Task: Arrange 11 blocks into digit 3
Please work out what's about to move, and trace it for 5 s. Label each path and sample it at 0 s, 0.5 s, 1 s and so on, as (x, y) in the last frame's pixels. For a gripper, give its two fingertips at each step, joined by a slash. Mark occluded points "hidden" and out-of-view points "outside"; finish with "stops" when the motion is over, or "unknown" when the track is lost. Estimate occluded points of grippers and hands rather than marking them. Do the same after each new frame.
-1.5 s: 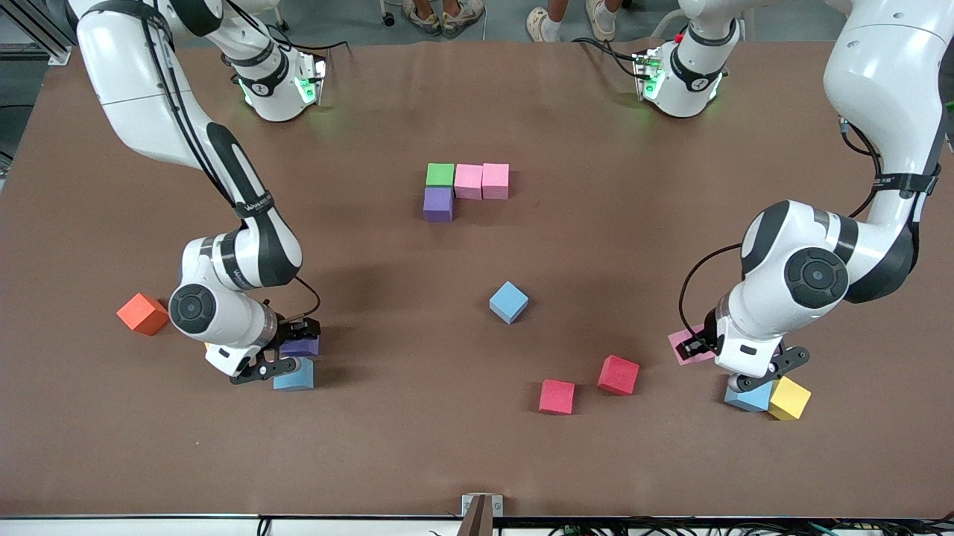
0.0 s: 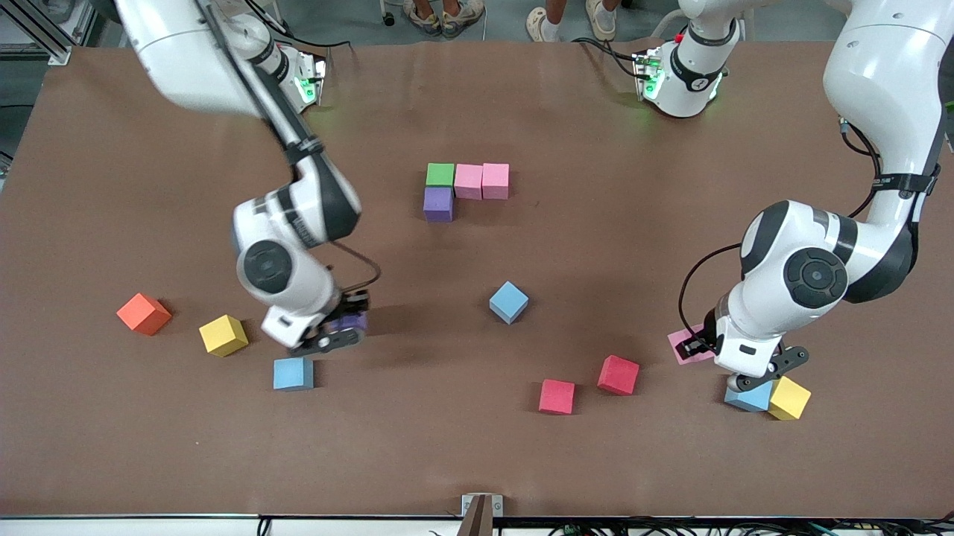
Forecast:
purple block: (347, 319) (388, 290) (428, 261) (432, 245) (437, 237) stops
pink block: (690, 345) (690, 345) (690, 345) (690, 345) (690, 345) (690, 345) (690, 345) (668, 335) (616, 313) (539, 281) (492, 267)
robot's left gripper: (694, 349)/(700, 346) (694, 348)/(699, 346) (694, 348)/(699, 345) (693, 348)/(699, 345) (693, 348)/(699, 345) (693, 348)/(698, 345) (693, 348)/(698, 345) (681, 345)/(686, 342) (620, 317)/(622, 313) (546, 284)/(546, 280) (489, 264)/(489, 260)
robot's right gripper: (339, 315)/(362, 310) (404, 275)/(426, 273) (419, 254)/(440, 252) (421, 242)/(442, 239) (424, 236)/(445, 233) (423, 234)/(444, 231) (421, 233)/(442, 231) (420, 232)/(441, 230) (421, 232)/(441, 230) (422, 232)/(443, 229) (419, 234)/(456, 231)

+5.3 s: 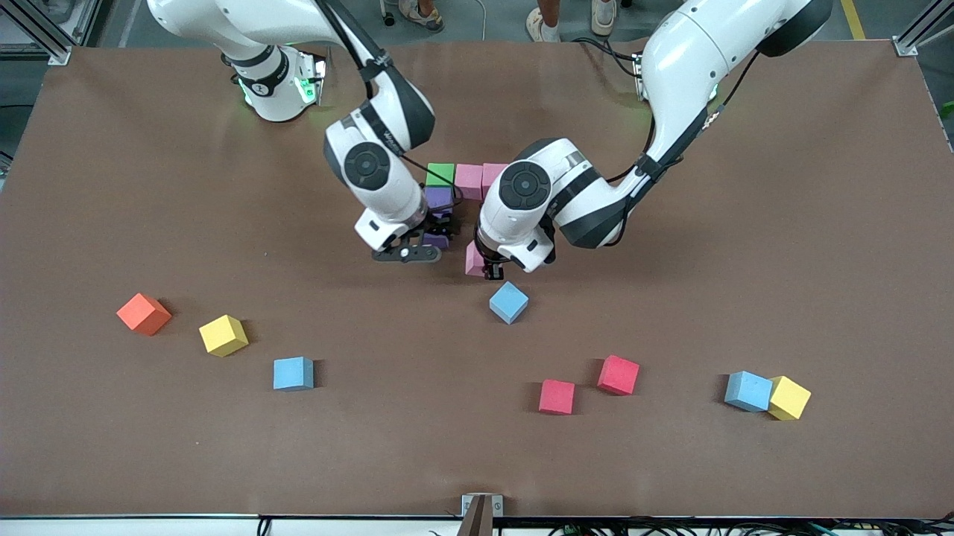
pink block: (480, 261) (478, 259) (472, 252) (468, 246) (462, 236) stops
light blue block: (294, 374) (294, 374) (294, 374) (294, 374) (294, 374) (294, 374) (294, 374) (294, 374) (300, 372) (307, 371) (318, 367)
robot's left gripper: (485, 260)/(485, 257) (483, 259)/(483, 256) (474, 247)/(473, 245) (470, 246)/(470, 244) (463, 234)/(463, 231) (462, 232)/(462, 229) (459, 249)/(456, 214) (466, 251)/(473, 214) (484, 287)/(509, 255) (499, 299)/(528, 273) (500, 311)/(527, 284)
robot's right gripper: (409, 238)/(449, 236) (331, 279)/(372, 286) (272, 338)/(316, 337) (243, 376)/(287, 370) (257, 377)/(300, 369) (260, 379)/(302, 370) (262, 378)/(304, 369) (268, 376)/(307, 368) (276, 380)/(302, 374) (278, 381)/(301, 375) (309, 367)/(333, 362)

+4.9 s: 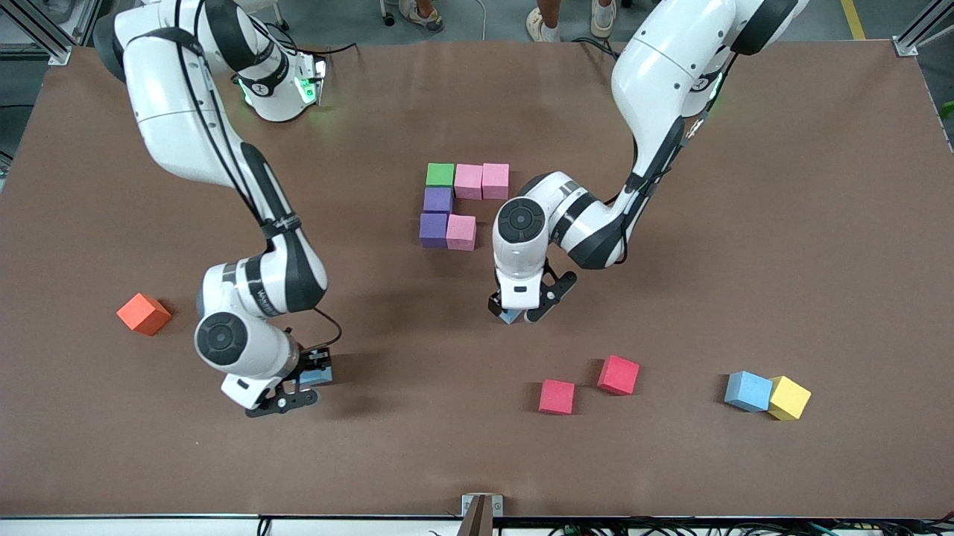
light blue block: (313, 369) (340, 357) (355, 349) (367, 339) (384, 317) (400, 293) (414, 282) (424, 274) (429, 269) (430, 266) (431, 261)
light blue block: (508, 302) (508, 302) (508, 302) (508, 302) (509, 303) (514, 303) (536, 298) (536, 284) (515, 266) (504, 254) (500, 246)
robot's left gripper: (503, 309)/(531, 282) (493, 316)/(519, 289) (492, 317)/(519, 290) (495, 318)/(521, 292) (495, 318)/(522, 292) (497, 319)/(518, 297) (536, 309)/(537, 307) (542, 289)/(543, 287) (512, 268)/(512, 265) (505, 255)/(505, 252) (503, 247)/(503, 245)
robot's right gripper: (297, 372)/(321, 366) (334, 354)/(358, 350) (339, 351)/(363, 347) (346, 345)/(371, 342) (376, 311)/(399, 310) (386, 289)/(409, 288) (404, 275)/(427, 275) (412, 270)/(435, 270) (417, 265)/(439, 266) stops

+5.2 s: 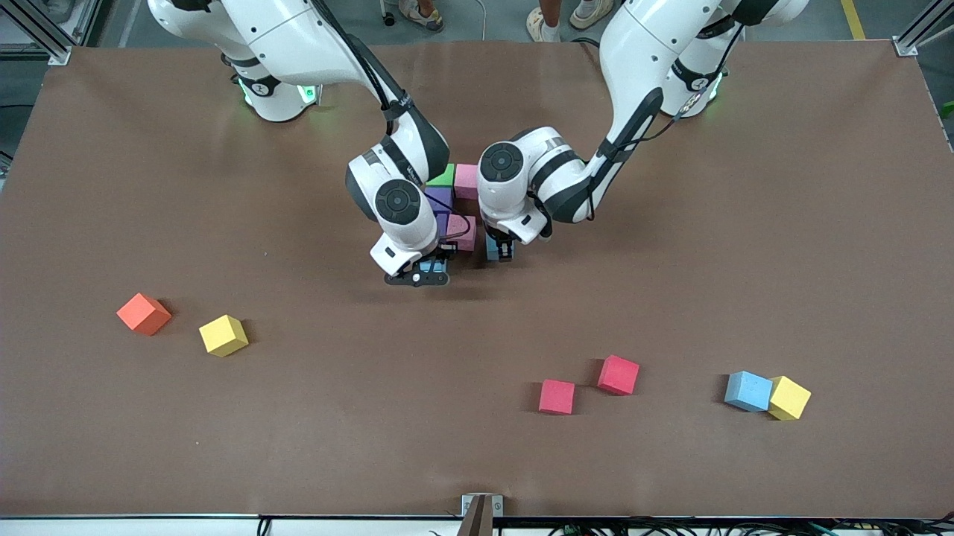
robot's left gripper: (502, 245)/(502, 243) (501, 243)/(501, 241) (496, 237)/(496, 235) (492, 235)/(492, 233) (491, 235)/(491, 233) (490, 236)/(490, 234) (489, 249)/(490, 218) (506, 260)/(512, 224) (629, 331)/(650, 297) (696, 375)/(720, 343) (620, 394)/(627, 354)
robot's right gripper: (419, 260)/(441, 260) (416, 259)/(443, 259) (409, 259)/(448, 260) (364, 273)/(406, 280) (244, 314)/(285, 330) (186, 328)/(230, 331) (192, 337)/(231, 317) (195, 345)/(231, 320) (195, 344)/(229, 320) (198, 342)/(232, 318) (202, 348)/(236, 324)

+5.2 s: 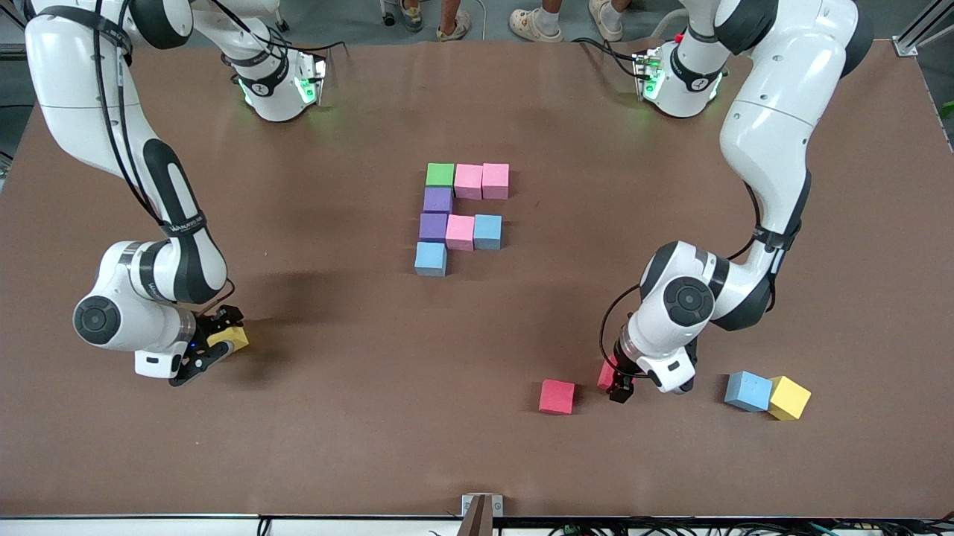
yellow block: (224, 335) (229, 337) (302, 338) (358, 333) (385, 316) (411, 300) (422, 292) (423, 290) (424, 288) stops
red block: (619, 375) (619, 375) (626, 374) (629, 370) (627, 359) (624, 348) (623, 344) (622, 343) (606, 337) (568, 324) (529, 311)
robot's left gripper: (612, 393)/(618, 353) (618, 395)/(624, 356) (617, 384)/(619, 369) (634, 364)/(635, 356) (616, 346)/(617, 338) (624, 349)/(626, 341) (624, 349)/(625, 340) (623, 349)/(624, 340) (618, 347)/(619, 338) (566, 331)/(567, 323) (524, 314)/(524, 306)
robot's right gripper: (206, 345)/(237, 323) (214, 345)/(236, 331) (279, 355)/(304, 346) (359, 328)/(383, 325) (398, 305)/(422, 303) (410, 294)/(435, 291) (412, 289)/(436, 286) (412, 288)/(436, 285) (413, 286)/(437, 284) stops

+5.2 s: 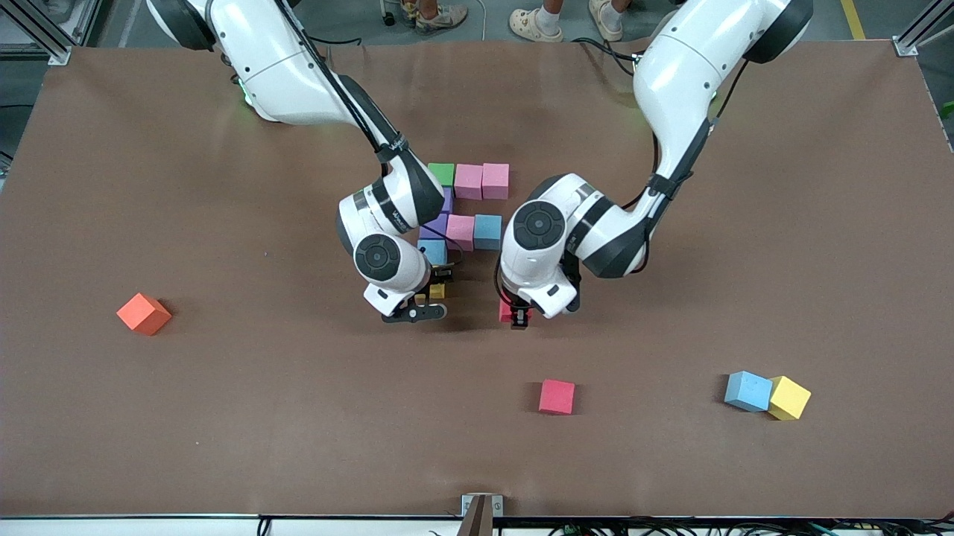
red block: (516, 307) (497, 299) (488, 295) (478, 292) (468, 292) (461, 288) stops
robot's left gripper: (514, 310)/(514, 303) (493, 302)/(493, 295) (489, 301)/(489, 293) (476, 292)/(476, 285) (467, 295)/(467, 288) (462, 292)/(462, 285) (460, 289)/(460, 283) (456, 288)/(456, 281) (453, 302)/(456, 269) (486, 319)/(495, 280) (689, 392)/(691, 345)
robot's right gripper: (417, 282)/(441, 279) (410, 284)/(448, 280) (386, 290)/(427, 288) (254, 318)/(299, 325) (107, 293)/(158, 302) (10, 231)/(71, 236) (11, 230)/(73, 233) (34, 238)/(92, 242) (20, 230)/(80, 234) (21, 231)/(81, 234) (30, 232)/(91, 234)

